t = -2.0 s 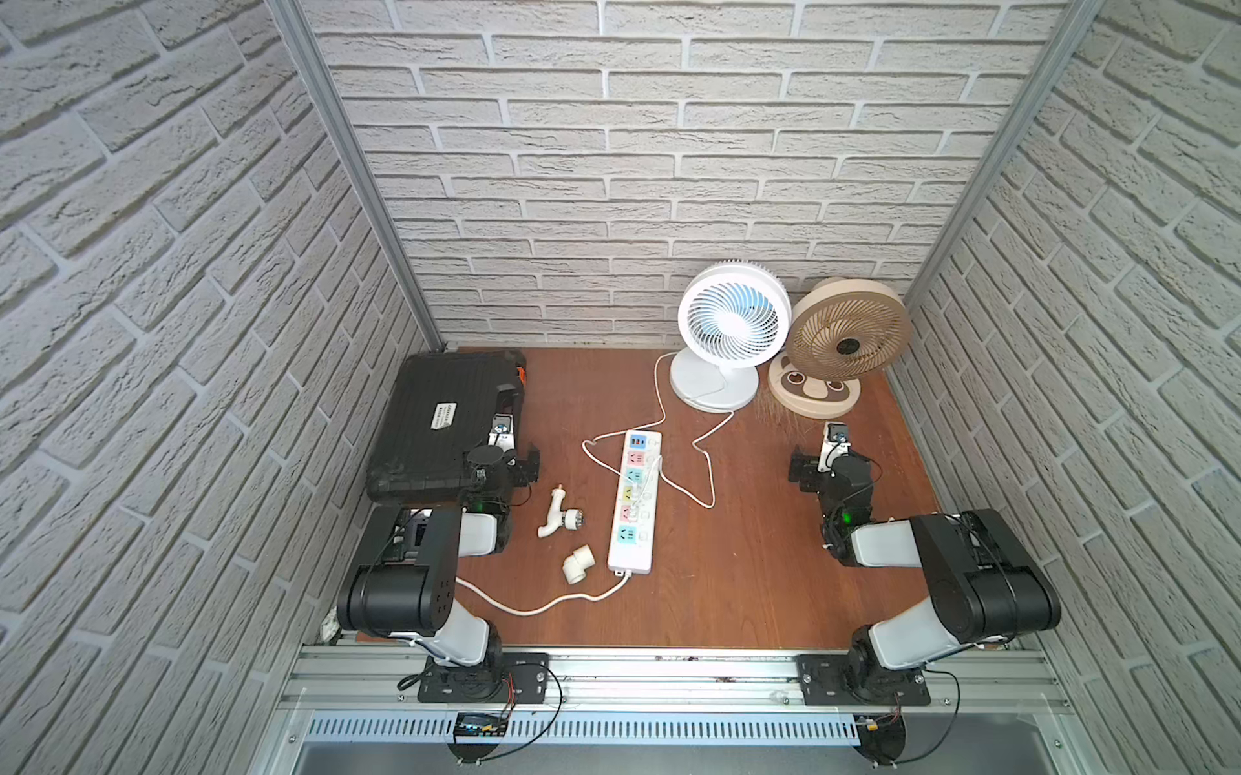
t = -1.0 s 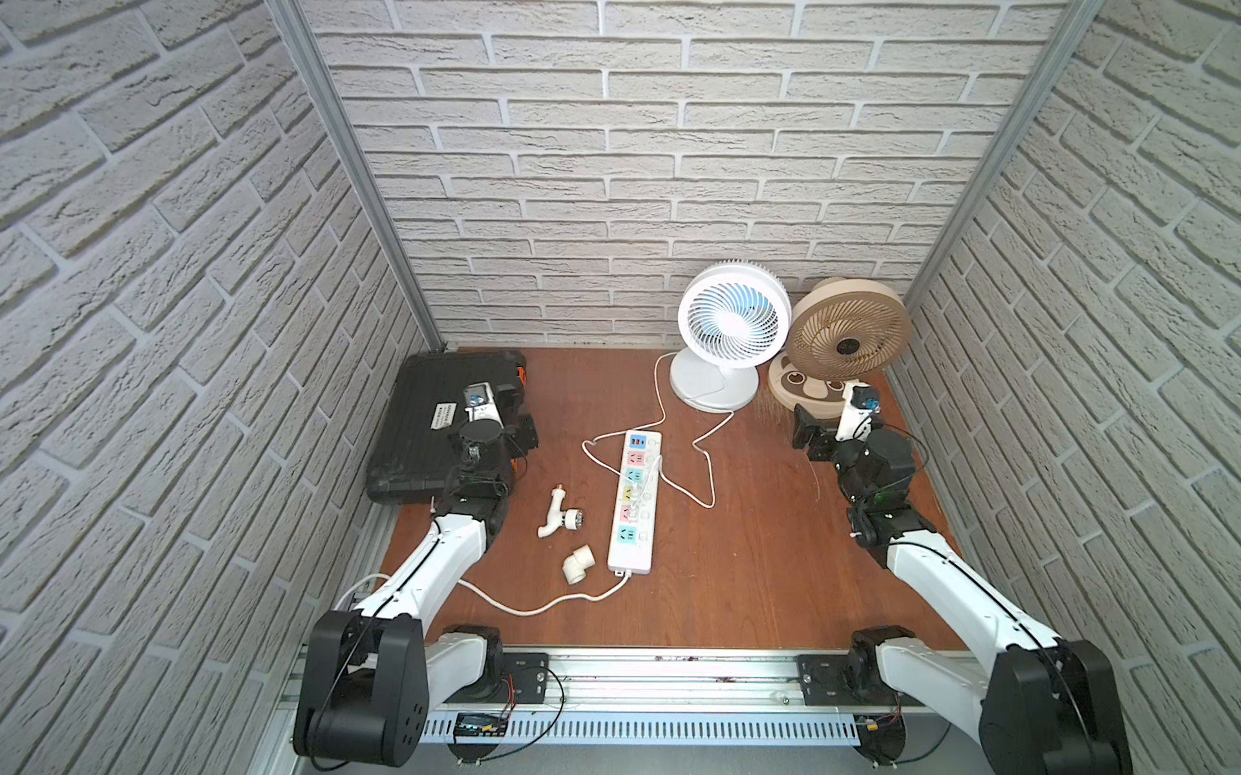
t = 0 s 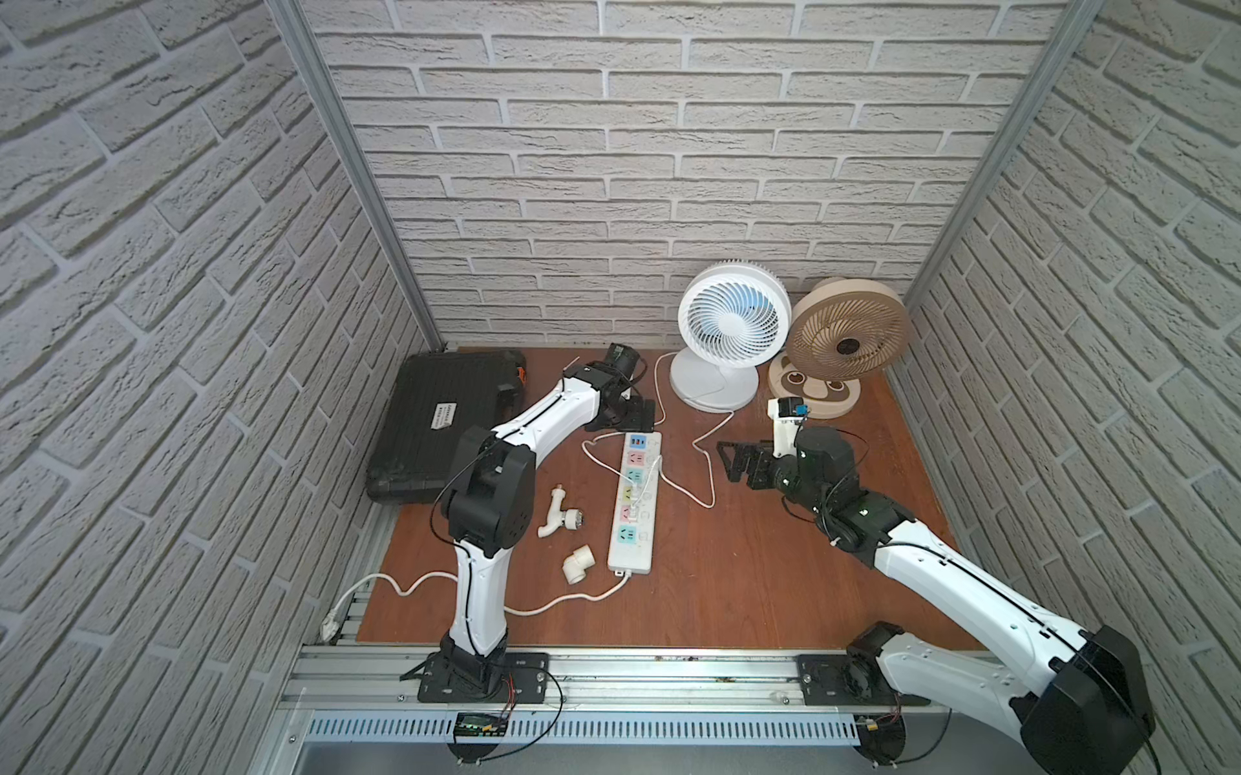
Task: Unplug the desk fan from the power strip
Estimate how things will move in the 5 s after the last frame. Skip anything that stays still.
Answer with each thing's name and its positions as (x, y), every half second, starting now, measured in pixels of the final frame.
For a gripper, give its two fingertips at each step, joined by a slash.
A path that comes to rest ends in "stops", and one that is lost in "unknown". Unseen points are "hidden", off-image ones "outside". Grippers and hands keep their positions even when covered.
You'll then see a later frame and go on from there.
left gripper: (615, 420)/(654, 420) (620, 439)/(667, 441) (612, 446)/(663, 449) stops
right gripper: (719, 446)/(754, 451) (706, 458)/(731, 456) (689, 483)/(707, 471) (659, 512)/(668, 492) (628, 525)/(636, 503) (626, 518)/(634, 500) stops

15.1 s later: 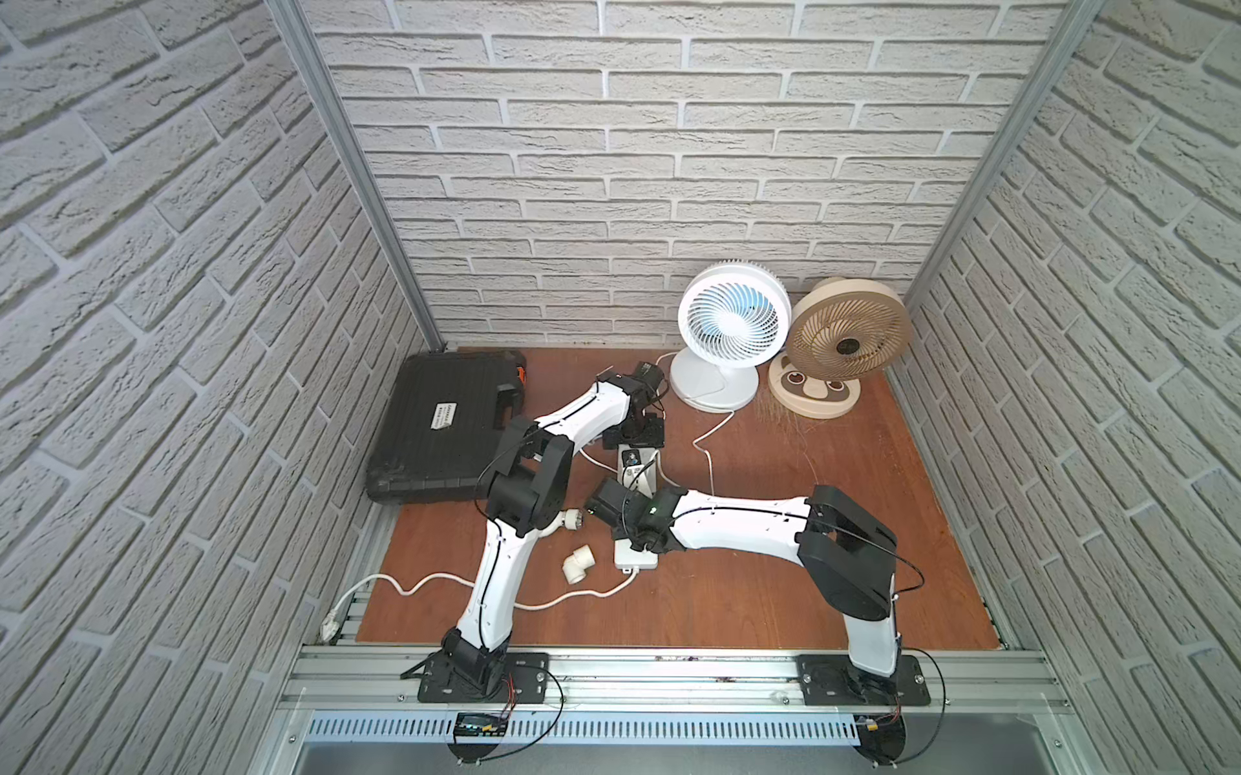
right gripper: (620, 512)/(630, 498) (624, 512)/(634, 498) (619, 510)/(629, 496) (619, 511)/(628, 498) (623, 510)/(633, 496) (623, 508)/(632, 494) (621, 508)/(630, 494) (624, 511)/(634, 498) (676, 502)/(686, 491) (725, 491)/(739, 485) (764, 480)/(778, 479)

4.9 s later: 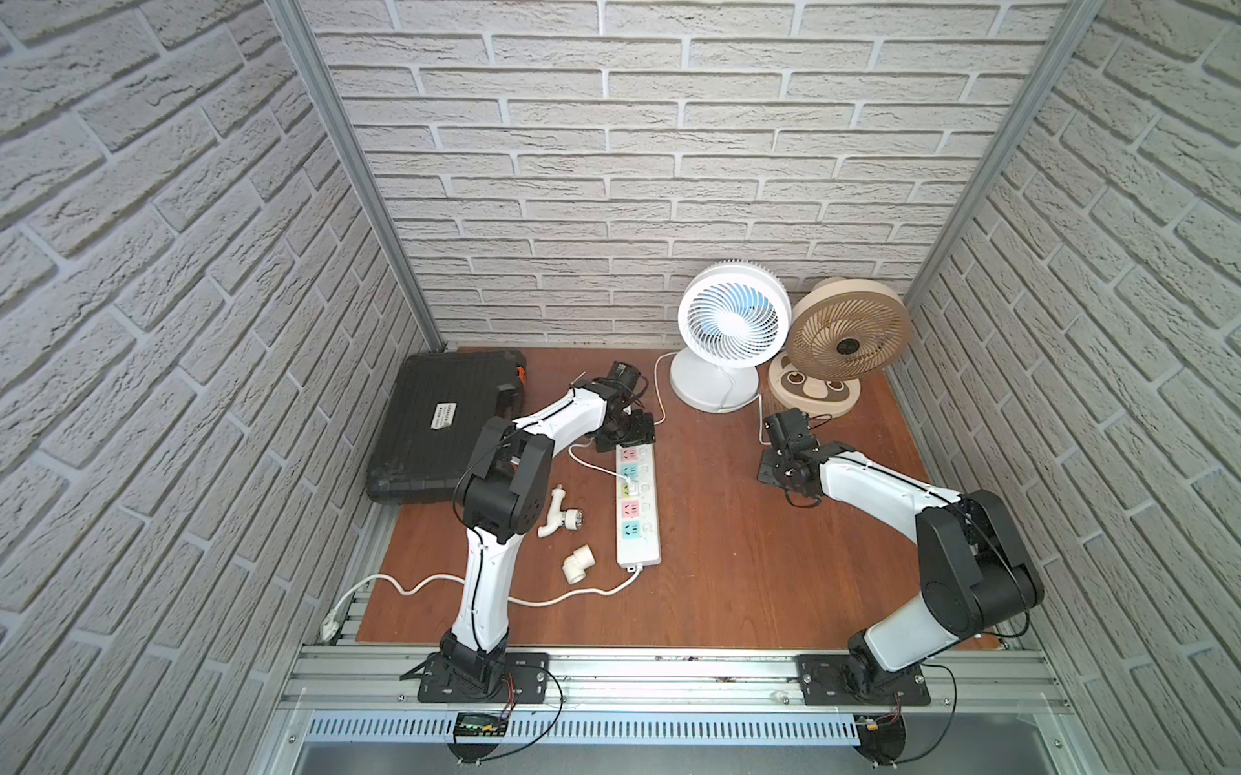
right gripper: (762, 480)/(776, 479) (773, 480)/(792, 480) (762, 484)/(779, 476) (696, 500)/(706, 482) (629, 509)/(636, 487) (623, 498)/(634, 480) stops

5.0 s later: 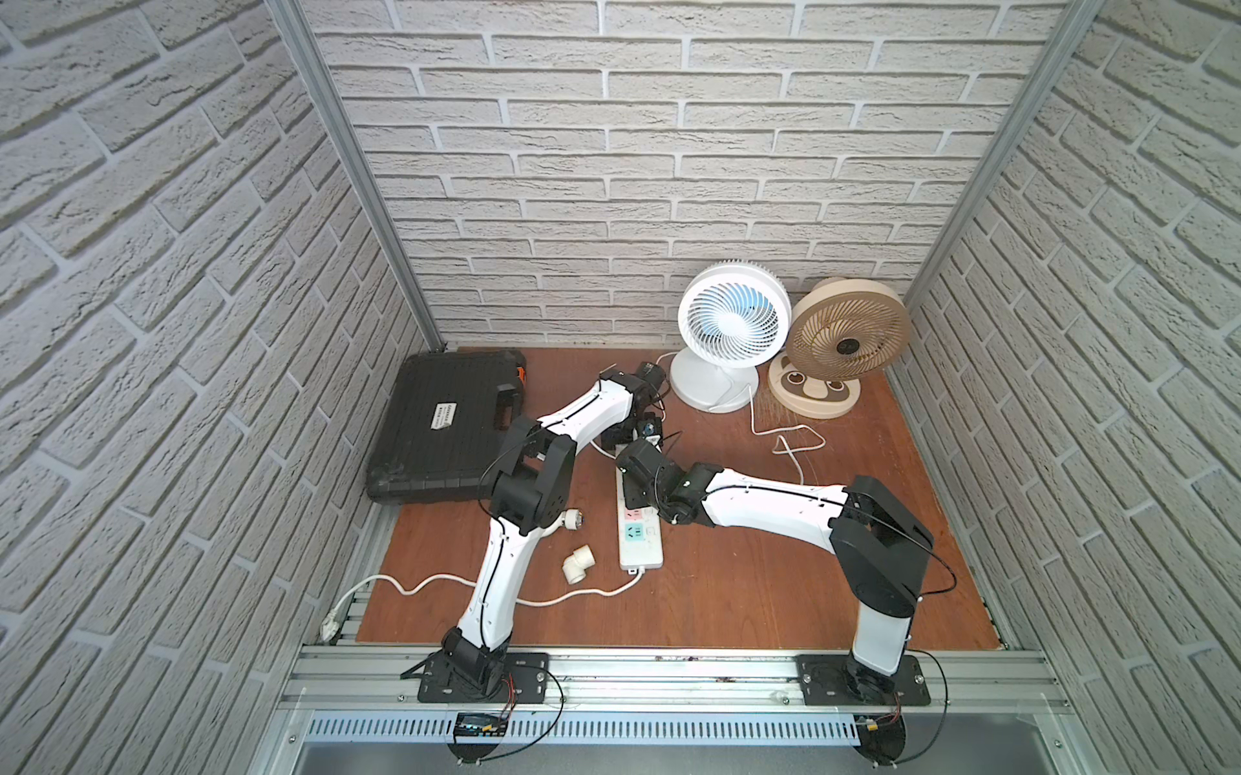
left gripper: (607, 448)/(659, 444) (605, 448)/(657, 444) (603, 448)/(657, 444) (599, 448)/(654, 446) (609, 453)/(667, 447) (599, 413)/(659, 395) (603, 367)/(630, 355) (578, 379)/(602, 374) (549, 394)/(581, 391) (534, 397)/(572, 395) (518, 410)/(562, 408)
right gripper: (626, 490)/(638, 477) (619, 488)/(630, 475) (620, 492)/(632, 479) (619, 494)/(630, 480) (622, 494)/(634, 480) (626, 490)/(638, 477) (628, 447)/(639, 435) (624, 411)/(633, 399) (621, 402)/(631, 388) (626, 406)/(636, 388) (644, 419)/(650, 397)

